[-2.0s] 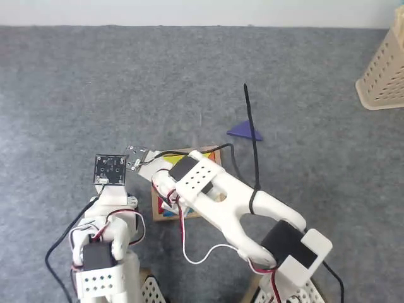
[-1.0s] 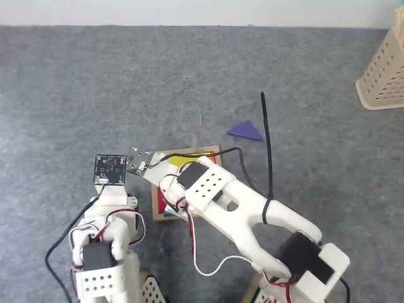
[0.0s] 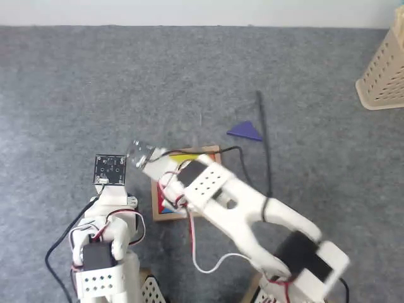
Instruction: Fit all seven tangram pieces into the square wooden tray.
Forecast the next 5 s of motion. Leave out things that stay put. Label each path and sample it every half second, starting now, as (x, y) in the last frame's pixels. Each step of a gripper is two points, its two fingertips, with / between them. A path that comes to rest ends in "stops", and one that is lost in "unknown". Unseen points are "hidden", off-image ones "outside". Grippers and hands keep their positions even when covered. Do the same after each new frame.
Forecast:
purple triangle piece: (246, 131) hidden hidden hidden hidden (249, 142) (250, 144) (250, 145) (216, 113) (193, 92) (193, 92)
right gripper: (177, 198)/(181, 202) (201, 171)/(209, 177) (224, 144)/(237, 153) (239, 127)/(255, 139) (241, 129)/(253, 142) (243, 131)/(251, 146) (242, 135)/(251, 149) (242, 137)/(253, 150) (241, 139)/(247, 149) (229, 122)/(232, 132) (210, 94)/(214, 109)

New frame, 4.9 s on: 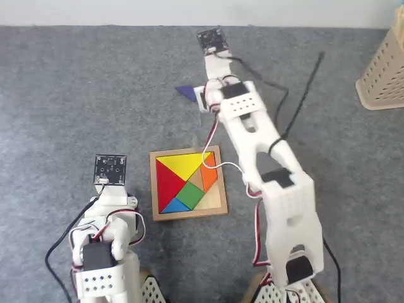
purple triangle piece: (193, 92) hidden hidden (221, 121) (222, 122) (222, 124) (224, 127) (227, 130) (228, 131) (234, 140) (243, 152)
right gripper: (214, 97)/(218, 111) (194, 82)/(200, 99) (197, 94)/(202, 107) (212, 109)/(215, 120) (230, 124)/(233, 132) (224, 115)/(227, 124) (220, 113)/(223, 124) (228, 124)/(230, 133) (227, 124)/(229, 133) (227, 128)/(230, 139) (236, 142)/(240, 153)

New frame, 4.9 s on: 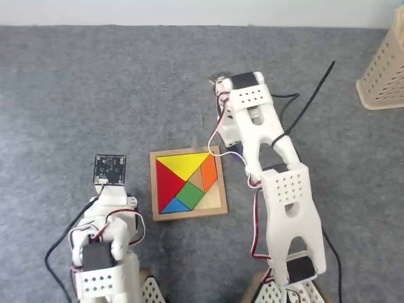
purple triangle piece: (242, 151) (244, 156) (241, 157) (243, 161) (243, 163) (241, 165) (239, 168) hidden hidden (231, 175) (232, 176)
right gripper: (235, 141)/(239, 151) (241, 146)/(242, 158) (243, 142)/(236, 154) (245, 147)/(238, 159) (246, 150)/(238, 160) (243, 155)/(237, 166) (239, 162)/(236, 173) (232, 169)/(233, 182) (226, 170)/(231, 184) (230, 163)/(236, 178) (237, 164)/(243, 178)

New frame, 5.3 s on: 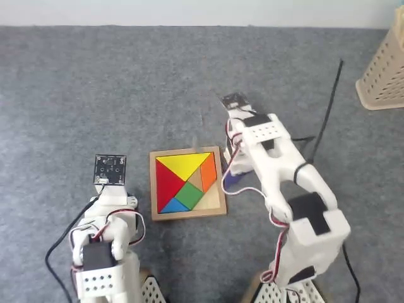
purple triangle piece: (232, 176) (231, 175) (231, 175) (242, 174) (247, 175) (243, 181) hidden hidden hidden (200, 194) (200, 195)
right gripper: (242, 164)/(247, 179) (239, 163)/(244, 179) (225, 160)/(232, 177) (237, 162)/(242, 179) (244, 165)/(248, 180) (240, 172)/(244, 186) (216, 183)/(221, 197) (198, 188)/(202, 202) (196, 180)/(199, 195) (195, 171)/(202, 187) (192, 178)/(202, 191)

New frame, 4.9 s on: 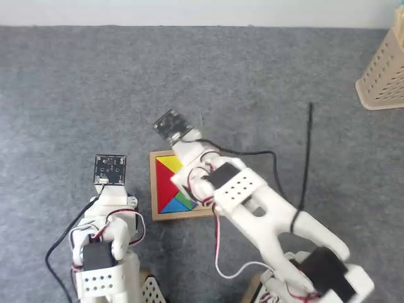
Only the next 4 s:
purple triangle piece: (200, 194) (199, 195) (199, 195) hidden hidden hidden hidden (210, 199) (210, 199)
right gripper: (191, 177)/(201, 191) (196, 183)/(205, 194) (200, 190)/(207, 197) (195, 197)/(201, 203) (195, 202)/(200, 207) (202, 203)/(207, 208) (210, 199)/(214, 204) (250, 188)/(252, 193) (286, 192)/(287, 197)

